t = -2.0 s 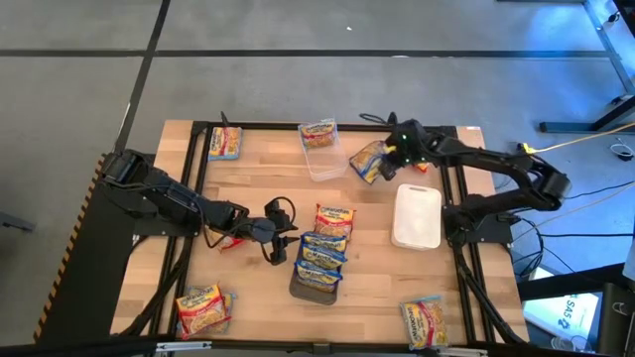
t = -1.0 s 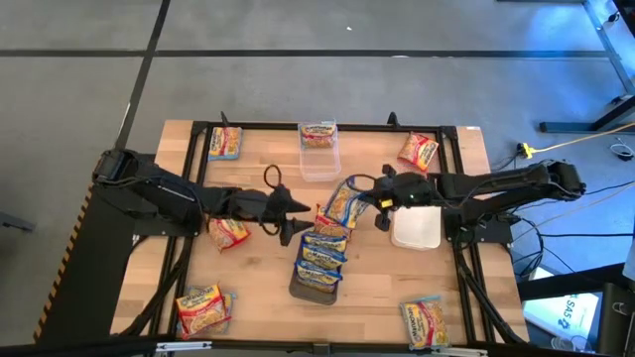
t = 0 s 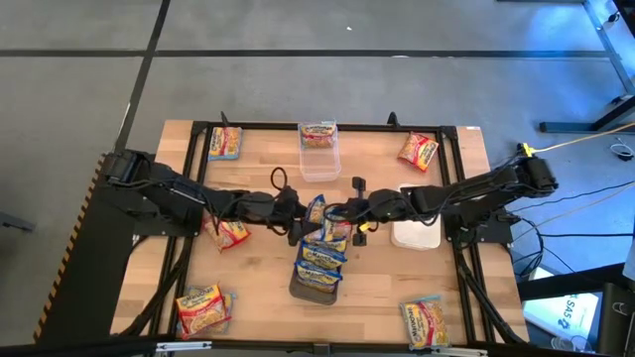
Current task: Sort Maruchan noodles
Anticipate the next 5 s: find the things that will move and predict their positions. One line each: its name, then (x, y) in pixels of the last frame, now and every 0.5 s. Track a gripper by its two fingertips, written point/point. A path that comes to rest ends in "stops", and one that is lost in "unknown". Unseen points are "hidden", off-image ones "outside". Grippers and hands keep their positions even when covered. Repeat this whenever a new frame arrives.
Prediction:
dark blue noodle packet: (319, 219) (319, 222) (320, 212) (316, 208) (316, 206) (318, 207) (319, 208) (320, 216) (319, 249) (306, 285) (305, 296)
robot's left gripper: (318, 214)/(322, 226) (319, 217)/(321, 224) (319, 208)/(318, 218) (315, 199)/(314, 211) (316, 199)/(316, 210) (318, 201)/(318, 212) (317, 205)/(317, 216) (305, 209)/(304, 224) (279, 251)/(276, 265) (275, 286)/(271, 300) (276, 286)/(274, 301)
robot's right gripper: (331, 211)/(331, 211) (332, 221)/(331, 214) (350, 226)/(350, 207) (335, 219)/(334, 199) (338, 218)/(337, 199) (337, 212)/(336, 192) (316, 217)/(316, 200) (317, 217)/(317, 215) (320, 249)/(320, 246) (310, 286)/(310, 283) (312, 304)/(311, 301)

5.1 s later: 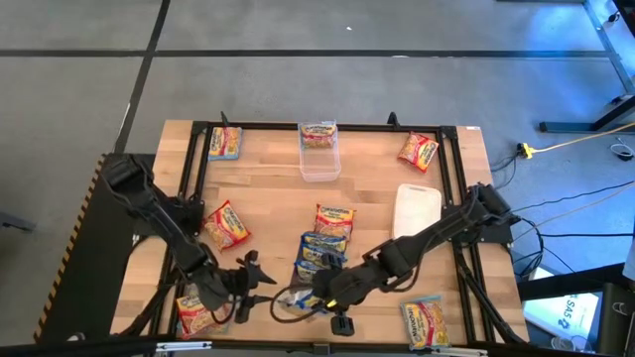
dark blue noodle packet: (305, 298) (316, 284) (319, 282) (319, 283) (320, 284) (321, 285) (321, 287) stops
robot's left gripper: (277, 285)/(275, 300) (280, 281)/(280, 296) (282, 279)/(282, 293) (283, 279)/(282, 293) (294, 279)/(293, 293) (302, 277)/(302, 291) (303, 278)/(304, 292) (297, 282)/(296, 297) (292, 283)/(292, 298) (276, 283)/(274, 298) (271, 257)/(272, 271)
robot's right gripper: (312, 304)/(312, 301) (324, 286)/(324, 283) (322, 291)/(322, 288) (314, 298)/(315, 282) (315, 294)/(315, 282) (325, 289)/(325, 280) (341, 280)/(342, 270) (331, 302)/(331, 292) (314, 293)/(314, 289) (332, 274)/(332, 271) (351, 262)/(352, 260)

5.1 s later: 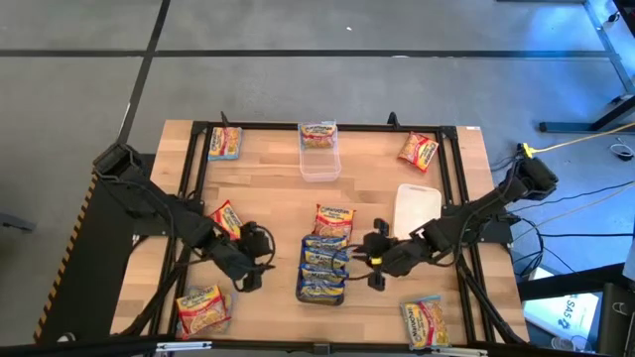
light blue noodle packet: (225, 143) (225, 143) (225, 143) (229, 147) (236, 160) (243, 178) (246, 176) (250, 177) (262, 184) (270, 188) (277, 191)
robot's left gripper: (273, 254)/(275, 267) (278, 216)/(283, 227) (252, 160)/(262, 167) (227, 140)/(237, 145) (243, 163)/(251, 170) (249, 173)/(256, 181) (235, 156)/(244, 162) (237, 166)/(245, 169) (254, 173)/(255, 173) (255, 170)/(255, 170) (262, 179)/(262, 179)
robot's right gripper: (352, 255)/(352, 252) (357, 223)/(359, 216) (355, 230)/(361, 215) (358, 228)/(364, 212) (360, 229)/(367, 214) (359, 232)/(365, 217) (359, 233)/(365, 218) (359, 235)/(365, 219) (359, 233)/(364, 217) (359, 240)/(364, 224) (343, 235)/(346, 218)

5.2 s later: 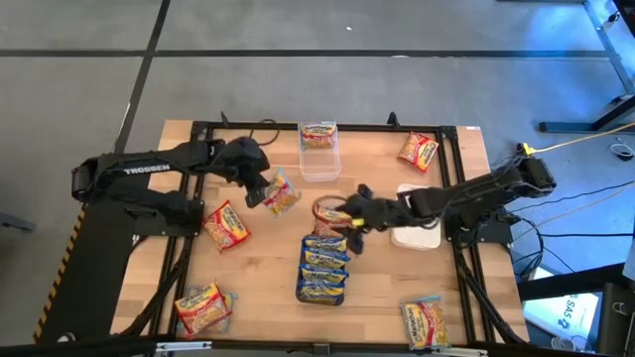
light blue noodle packet: (280, 192) (287, 202) (289, 205) (292, 202) (294, 200) (297, 198) (297, 201) (303, 193) (314, 162) (320, 135) (318, 138)
robot's left gripper: (269, 185)/(269, 185) (279, 197)/(279, 197) (280, 197)/(280, 197) (283, 195)/(283, 195) (286, 192)/(287, 198) (291, 190)/(291, 205) (296, 204)/(295, 215) (296, 198)/(296, 205) (305, 164)/(306, 171) (313, 132)/(314, 139) (313, 140)/(314, 146)
robot's right gripper: (331, 228)/(336, 211) (307, 213)/(311, 199) (304, 208)/(311, 192) (295, 213)/(302, 198) (298, 209)/(299, 204) (301, 208)/(302, 201) (299, 212)/(298, 204) (325, 211)/(325, 192) (362, 202)/(366, 184) stops

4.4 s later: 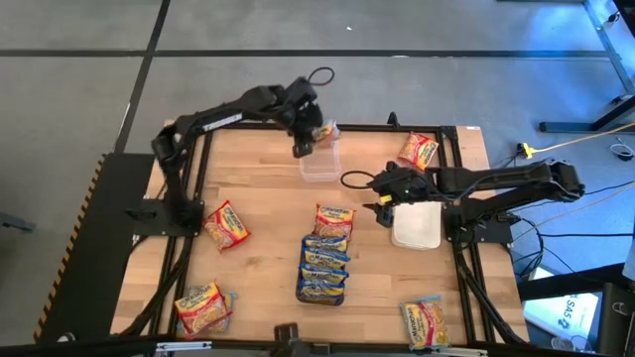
light blue noodle packet: (320, 134) (319, 137) (317, 141) (316, 145) stops
robot's left gripper: (313, 136)/(314, 143) (313, 138)/(314, 144) (310, 144)/(311, 150) (310, 141)/(311, 150) (311, 134)/(313, 143) (315, 131)/(317, 141) (295, 184)/(298, 195) (299, 250)/(297, 262) (297, 288)/(296, 301) (295, 300)/(296, 311) (302, 290)/(305, 301)
robot's right gripper: (363, 204)/(367, 186) (363, 206)/(367, 188) (363, 206)/(367, 188) (363, 206)/(367, 189) (363, 206)/(367, 189) (363, 211)/(366, 193) (368, 242)/(368, 222) (384, 287)/(381, 268) (386, 326)/(381, 304) (355, 323)/(353, 301) (341, 300)/(343, 280)

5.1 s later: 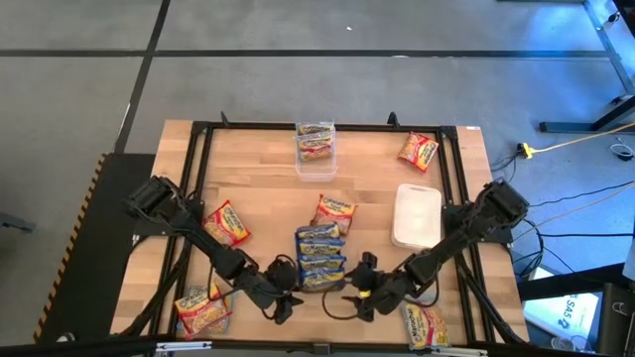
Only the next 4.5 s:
light blue noodle packet: (425, 323) (425, 323) (425, 323) (421, 322) (411, 313) (403, 305) (402, 305) (378, 301) (363, 290) (358, 289)
robot's left gripper: (302, 290)/(305, 300) (299, 299)/(301, 310) (295, 320)/(295, 331) (306, 331)/(305, 344) (330, 327)/(329, 340) (352, 335)/(351, 349) (356, 331)/(355, 346) (356, 331)/(355, 346) (353, 324)/(353, 338) (352, 312)/(354, 325)
robot's right gripper: (340, 296)/(343, 276) (364, 306)/(363, 285) (408, 337)/(407, 316) (419, 346)/(419, 325) (383, 322)/(384, 302) (399, 334)/(397, 311) (429, 340)/(429, 318) (393, 335)/(394, 314) (386, 312)/(390, 291) (376, 288)/(383, 275)

